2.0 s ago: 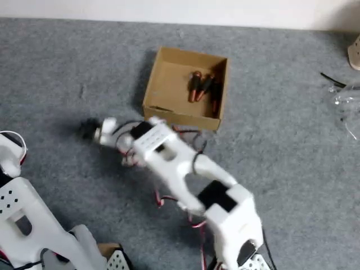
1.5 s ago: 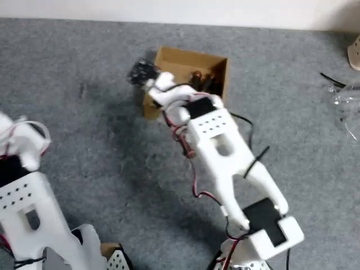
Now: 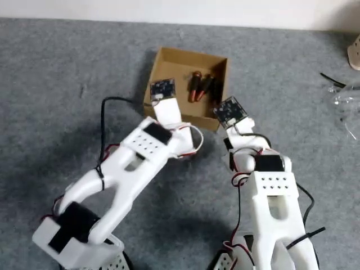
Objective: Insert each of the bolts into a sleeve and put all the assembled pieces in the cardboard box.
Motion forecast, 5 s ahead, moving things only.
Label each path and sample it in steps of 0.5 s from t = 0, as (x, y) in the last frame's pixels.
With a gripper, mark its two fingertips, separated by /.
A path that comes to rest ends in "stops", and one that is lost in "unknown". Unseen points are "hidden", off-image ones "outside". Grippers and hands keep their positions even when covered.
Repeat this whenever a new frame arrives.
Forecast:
copper bolt: hidden hidden hidden hidden (192, 138) (192, 138) (192, 138) (192, 138) (194, 140) (187, 147) (173, 160)
left gripper: (169, 142)/(181, 141) (178, 142)/(191, 141) (181, 142)/(196, 142) (181, 144)/(196, 144) (181, 145)/(197, 146) (183, 138)/(198, 144) (186, 138)/(199, 144) (187, 138)/(197, 140) (186, 142)/(197, 143) (181, 149)/(190, 151) (166, 158)/(175, 165)
right gripper: (234, 166)/(246, 159) (231, 169)/(244, 162) (230, 170)/(243, 163) (230, 170)/(243, 163) (230, 170)/(243, 163) (230, 171)/(242, 164) (228, 173)/(240, 167) (228, 175)/(238, 169) stops

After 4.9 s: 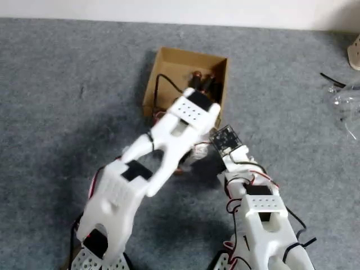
copper bolt: (179, 160) (149, 161) (133, 165) (129, 166) (129, 162) (129, 162) (129, 162) (129, 163) (129, 164) (129, 165) (128, 167)
left gripper: (173, 159)/(182, 165) (140, 155)/(144, 164) (122, 159)/(123, 169) (114, 161)/(116, 171) (111, 157)/(116, 163) (113, 163)/(125, 158) (113, 165)/(126, 158) (113, 166)/(126, 160) (113, 167)/(125, 161) (115, 166)/(125, 161) (117, 165)/(125, 160)

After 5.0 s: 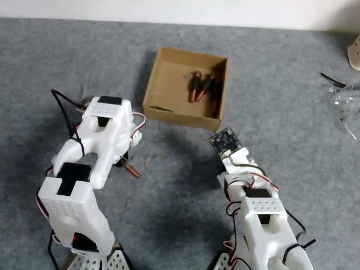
copper bolt: (128, 167) (113, 156) (98, 145) (83, 134) (91, 135) (113, 129) (145, 135) (158, 140) (159, 139) (158, 137) (144, 130)
black sleeve: hidden hidden hidden hidden (190, 151) (175, 156) (170, 157) (170, 158) (170, 158) (170, 158) (172, 147)
left gripper: (117, 165)/(125, 160) (105, 155)/(113, 152) (93, 145)/(101, 143) (80, 135)/(89, 134) (88, 133)/(97, 129) (109, 123)/(119, 119) (141, 130)/(151, 127) (153, 135)/(162, 133) (154, 134)/(163, 132) (154, 132)/(163, 130) (139, 126)/(148, 123)
right gripper: (227, 176)/(236, 172) (225, 174)/(233, 169) (222, 172)/(231, 167) (220, 170)/(228, 165) (196, 161)/(206, 155) (171, 161)/(181, 153) (166, 163)/(177, 155) (166, 163)/(177, 156) (166, 163)/(177, 156) (166, 163)/(177, 155) (168, 153)/(179, 146)

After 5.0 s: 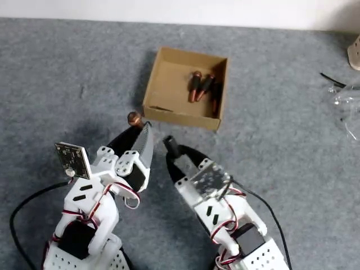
copper bolt: (144, 130) (143, 125) (153, 129) (157, 134) (163, 146) (169, 147) (172, 151) (175, 150) (177, 146) stops
left gripper: (139, 126)/(148, 123) (138, 123)/(148, 119) (148, 126)/(157, 122) (152, 131)/(161, 128) (158, 142)/(166, 140) (151, 137)/(171, 139) (155, 137)/(188, 146) (140, 129)/(158, 134) (125, 127)/(129, 127) (103, 134)/(107, 134) (93, 138)/(97, 138)
right gripper: (168, 153)/(179, 146) (169, 150)/(179, 143) (165, 153)/(176, 145) (165, 155)/(176, 146) (166, 158)/(178, 148) (167, 157)/(178, 148) (167, 155)/(178, 146) (169, 152)/(179, 143) (171, 148)/(182, 141) stops

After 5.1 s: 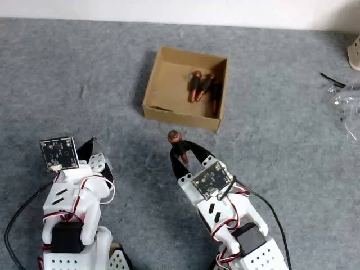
copper bolt: (179, 146) (182, 148) hidden hidden hidden hidden (190, 93) (187, 97) (180, 104) (174, 108) (174, 108)
black sleeve: (179, 147) (182, 148) hidden hidden hidden hidden hidden (183, 96) (177, 102) (173, 107) (173, 107)
left gripper: (92, 138)/(96, 139) (91, 139)/(94, 140) (87, 141)/(91, 142) (84, 143)/(88, 144) (84, 143)/(87, 144) (84, 143)/(87, 144) (84, 143)/(87, 144) (83, 141)/(87, 141) (82, 140)/(85, 140) (85, 155)/(89, 155) (96, 179)/(99, 179)
right gripper: (173, 148)/(183, 142) (175, 150)/(187, 143) (176, 136)/(187, 130) (176, 123)/(186, 117) (188, 100)/(197, 96) (192, 92)/(200, 88) (189, 96)/(200, 90) (190, 94)/(206, 87) (201, 88)/(221, 81) (214, 99)/(242, 92) (218, 127)/(249, 118)

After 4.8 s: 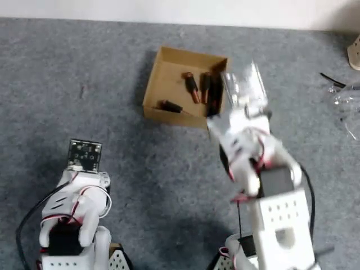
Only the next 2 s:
left gripper: (92, 174)/(96, 175) (101, 185)/(105, 186) stops
right gripper: (219, 119)/(253, 110) (217, 139)/(242, 130) (217, 152)/(242, 144) (217, 165)/(241, 158) (217, 175)/(241, 169)

